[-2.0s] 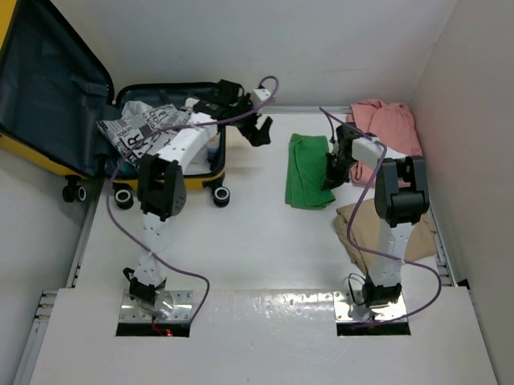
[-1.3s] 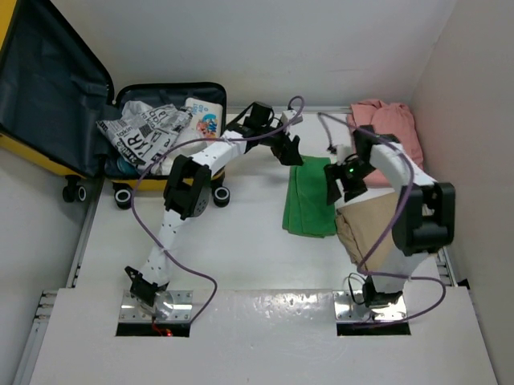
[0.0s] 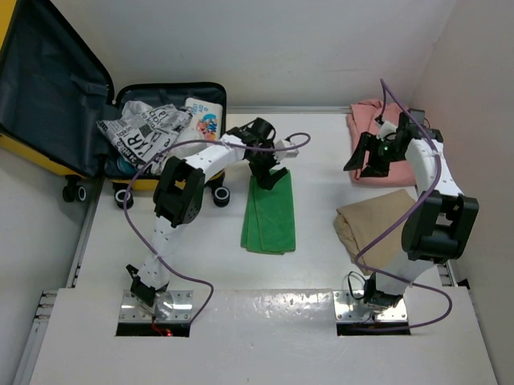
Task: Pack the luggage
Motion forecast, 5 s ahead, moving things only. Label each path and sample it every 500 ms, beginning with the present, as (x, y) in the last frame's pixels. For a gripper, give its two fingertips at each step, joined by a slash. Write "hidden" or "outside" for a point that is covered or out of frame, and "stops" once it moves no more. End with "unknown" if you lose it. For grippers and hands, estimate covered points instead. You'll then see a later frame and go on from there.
green towel: (269, 213) (249, 181) (227, 147) (206, 115) (195, 112) (183, 110) (174, 111) (163, 113) (155, 109) stops
pink garment: (385, 143) (385, 143) (385, 143) (385, 143) (385, 143) (385, 143) (371, 149) (339, 166) (319, 176) stops
robot's left gripper: (263, 168)/(271, 188) (271, 173)/(272, 193) (279, 168)/(279, 168) (182, 104)/(182, 104) (126, 111)/(130, 111) (122, 86)/(151, 89) (156, 93)/(185, 98) (183, 101)/(207, 106) (267, 126)/(281, 133) (259, 151)/(277, 154) (271, 158)/(281, 160)
robot's right gripper: (346, 169)/(359, 174) (344, 173)/(357, 179) (344, 172)/(357, 178) (336, 172)/(348, 177) (327, 167)/(340, 171) (359, 149)/(383, 150) (353, 170)/(356, 170) (323, 209)/(323, 209) (344, 191)/(360, 182) (357, 193)/(375, 202) (358, 192)/(359, 193)

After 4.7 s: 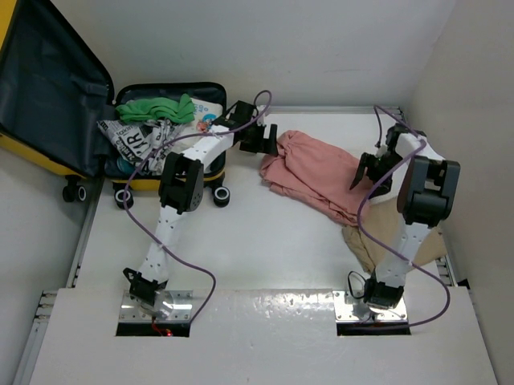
pink garment: (319, 176) (315, 174) (310, 163) (263, 99) (210, 115) (162, 129) (166, 131) (167, 132) (178, 133) (163, 129) (161, 129)
robot's left gripper: (258, 151)/(277, 153) (279, 163)/(279, 163) (274, 153)/(274, 153) (201, 79)/(201, 79) (115, 122)/(115, 122) (110, 127)/(110, 127) (119, 136)/(121, 136) (85, 94)/(114, 89) (172, 84)/(197, 93) (87, 133)/(102, 130) (186, 69)/(211, 83)
robot's right gripper: (353, 189)/(368, 197) (356, 189)/(356, 189) (353, 165)/(353, 165) (310, 102)/(310, 102) (219, 123)/(219, 123) (206, 131)/(206, 131) (217, 132)/(217, 132) (231, 120)/(244, 118) (345, 151)/(361, 153) (335, 160)/(351, 162) (372, 172)/(388, 180)

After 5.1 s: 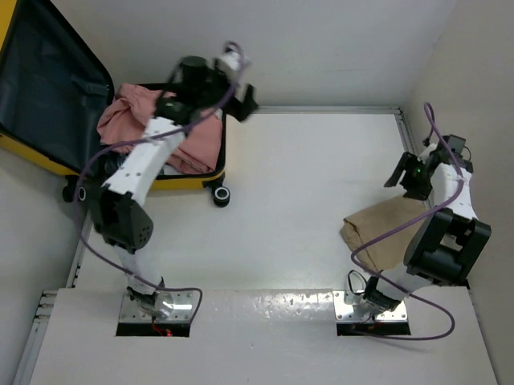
tan folded garment: (394, 235) (386, 228) (361, 202) (339, 183) (339, 183) (317, 162) (256, 106) (149, 105) (145, 119) stops
robot's left gripper: (236, 88)/(255, 105) (230, 127)/(250, 133) (205, 120)/(227, 125) (267, 145)/(286, 149) (295, 176)/(314, 175) (306, 178)/(308, 179) (237, 101)/(237, 101) (113, 88)/(113, 88) (114, 125)/(136, 120) (86, 27)/(125, 32) outside/(3, 42)
robot's right gripper: (385, 185)/(402, 194) (377, 233)/(389, 231) (340, 183)/(353, 184) (340, 147)/(353, 156) (371, 169)/(387, 177) (347, 180)/(347, 180) (291, 124)/(292, 124) (195, 104)/(205, 104) (203, 131)/(219, 130) (246, 115)/(261, 116) (256, 124)/(270, 126)

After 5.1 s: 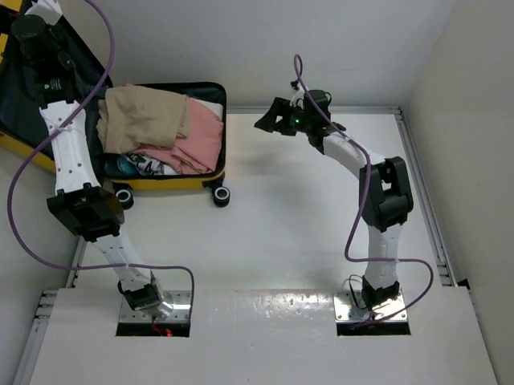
yellow Pikachu suitcase: (104, 115) (104, 115) (104, 115) (104, 115) (104, 115) (104, 115) (106, 114) (131, 121) (159, 132) (161, 132) (171, 132)
robot's left gripper: outside/(7, 45) outside/(19, 38) (8, 37)/(39, 48) (2, 37)/(33, 48) (15, 22)/(49, 34) (10, 19)/(50, 40) outside/(5, 54) (190, 9)/(216, 35) (191, 16)/(225, 28) (53, 99)/(76, 97) (84, 133)/(100, 133)
robot's right gripper: (257, 124)/(271, 127) (262, 132)/(276, 135) (264, 131)/(278, 134) (259, 132)/(273, 135) (257, 133)/(271, 136) (255, 134)/(270, 137) (256, 135)/(270, 138) (269, 148)/(284, 151) (282, 148)/(297, 150) (255, 141)/(270, 140) (266, 145)/(282, 146)

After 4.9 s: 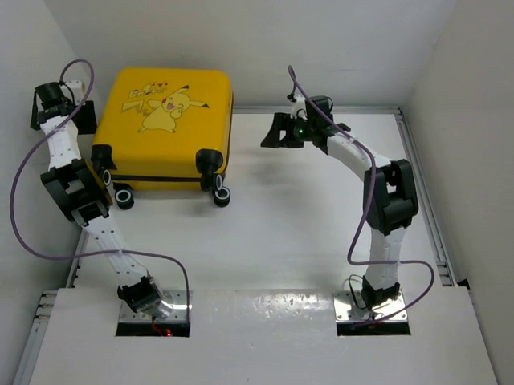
yellow Pikachu suitcase: (162, 132) (196, 134) (286, 139) (323, 142) (324, 142) (317, 145) (297, 154) (284, 156) (276, 156) (273, 156) (270, 156)
robot's left gripper: (79, 130)/(96, 129) (116, 144)/(126, 146) (239, 160)/(242, 170) (205, 86)/(216, 91) (246, 111)/(252, 112) (243, 117)/(243, 117) (213, 157)/(215, 158) (172, 118)/(190, 132) (202, 139)/(213, 143) (199, 135)/(206, 146) (184, 125)/(194, 130)
robot's right gripper: (264, 144)/(279, 144) (283, 150)/(298, 152) (377, 141)/(394, 152) (413, 176)/(429, 192) (411, 173)/(425, 188) (389, 184)/(401, 196) (362, 166)/(373, 175) (350, 136)/(361, 144) (346, 154)/(358, 161) (338, 153)/(353, 157) (338, 149)/(352, 152)

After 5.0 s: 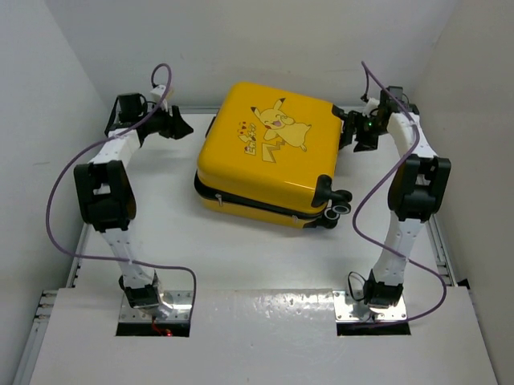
yellow Pikachu suitcase: (270, 156) (270, 156) (270, 156) (269, 156) (266, 156) (260, 152) (262, 157) (263, 159) (263, 159) (263, 159) (258, 161)
robot's left gripper: (184, 125)/(193, 129) (187, 125)/(198, 128) (182, 122)/(194, 125) (175, 121)/(188, 124) (174, 120)/(188, 123) (171, 123)/(185, 124) (174, 124)/(190, 124) (193, 138)/(207, 138) (197, 145)/(208, 146) (205, 149)/(206, 149) (197, 158)/(197, 158)
robot's right gripper: (338, 146)/(352, 150) (355, 127)/(374, 125) (350, 131)/(364, 115) (343, 128)/(350, 117) (342, 127)/(350, 115) (335, 105)/(344, 91) (341, 117)/(348, 104) (341, 125)/(348, 113) (364, 127)/(379, 117) (356, 141)/(358, 141) (321, 156)/(322, 157)

